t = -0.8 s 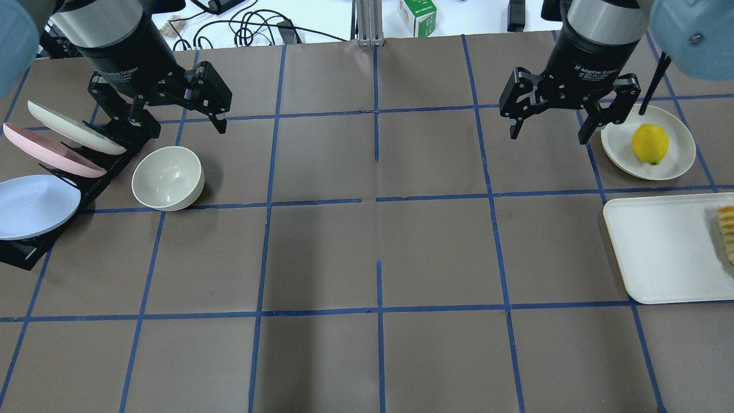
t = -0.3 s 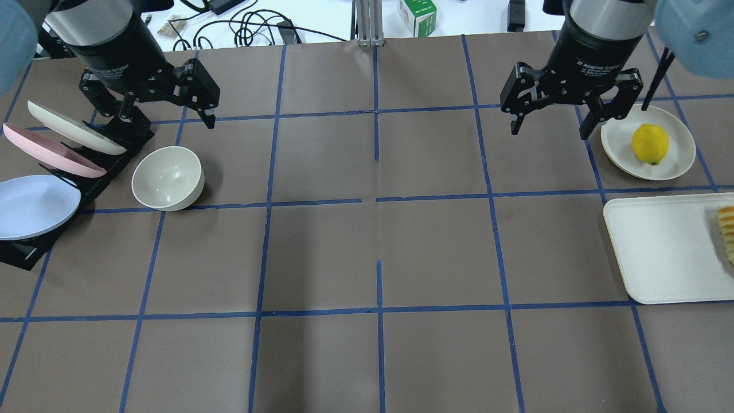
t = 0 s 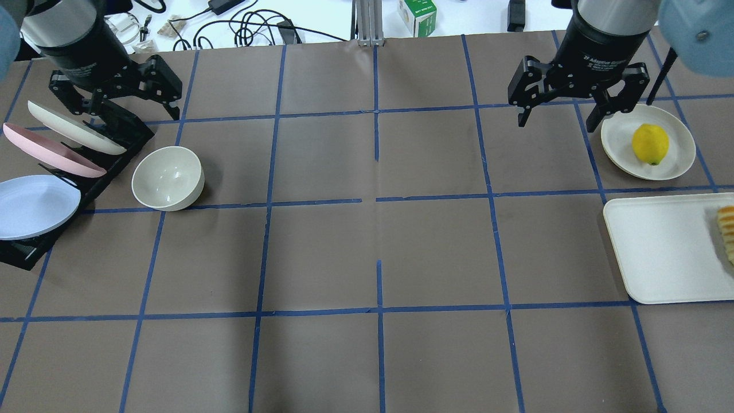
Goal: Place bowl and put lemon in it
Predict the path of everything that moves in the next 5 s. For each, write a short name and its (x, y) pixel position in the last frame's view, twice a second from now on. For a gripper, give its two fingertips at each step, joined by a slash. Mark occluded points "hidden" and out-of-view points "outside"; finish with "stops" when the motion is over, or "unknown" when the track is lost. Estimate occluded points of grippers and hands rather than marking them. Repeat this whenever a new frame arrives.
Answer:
white bowl: (167, 178) (167, 178) (167, 178) (167, 178) (167, 178) (167, 178) (173, 177) (191, 168) (264, 154) (343, 164) (364, 174)
yellow lemon: (650, 143) (650, 143) (650, 143) (650, 143) (650, 143) (650, 143) (661, 138) (676, 123) (661, 101) (628, 97) (590, 105)
robot's left gripper: (119, 126)/(175, 117) (89, 149)/(135, 142) (105, 172)/(145, 170) (122, 185)/(159, 183) (129, 191)/(163, 189) (139, 193)/(160, 191) (149, 189)/(149, 189) (166, 174)/(166, 174) (233, 161)/(233, 161) (318, 172)/(318, 172) (344, 189)/(344, 189)
robot's right gripper: (524, 123)/(586, 128) (583, 101)/(642, 106) (639, 107)/(689, 104) (645, 120)/(689, 114) (635, 133)/(675, 130) (630, 140)/(669, 138) (638, 139)/(666, 138) (656, 121)/(687, 120) (639, 100)/(673, 100) (605, 96)/(641, 97) (557, 102)/(592, 102)

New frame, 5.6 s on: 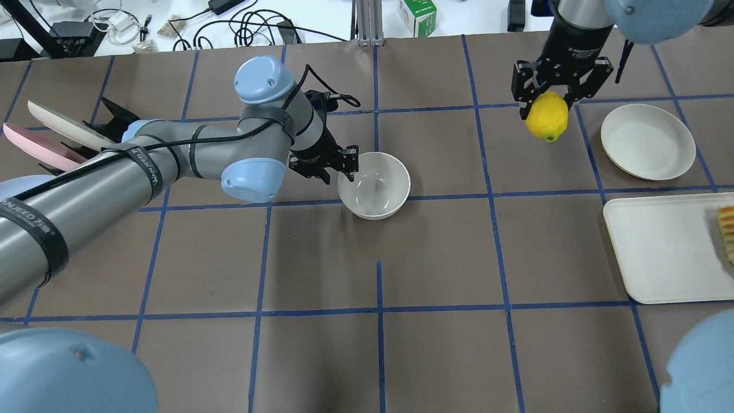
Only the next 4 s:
yellow lemon: (547, 116) (489, 126) (425, 139) (378, 164) (369, 181) (370, 192) stops
robot's left gripper: (334, 180)/(346, 178) (244, 143)/(285, 139) (175, 126)/(225, 123) (171, 129)/(223, 126) (172, 131)/(224, 128) (172, 131)/(224, 128) stops
robot's right gripper: (524, 117)/(559, 116) (468, 127)/(502, 126) (409, 139)/(442, 140) (366, 162)/(395, 163) (358, 180)/(386, 182) (360, 189)/(387, 191) (360, 191)/(388, 193) (358, 176)/(398, 179) (401, 139)/(448, 147)

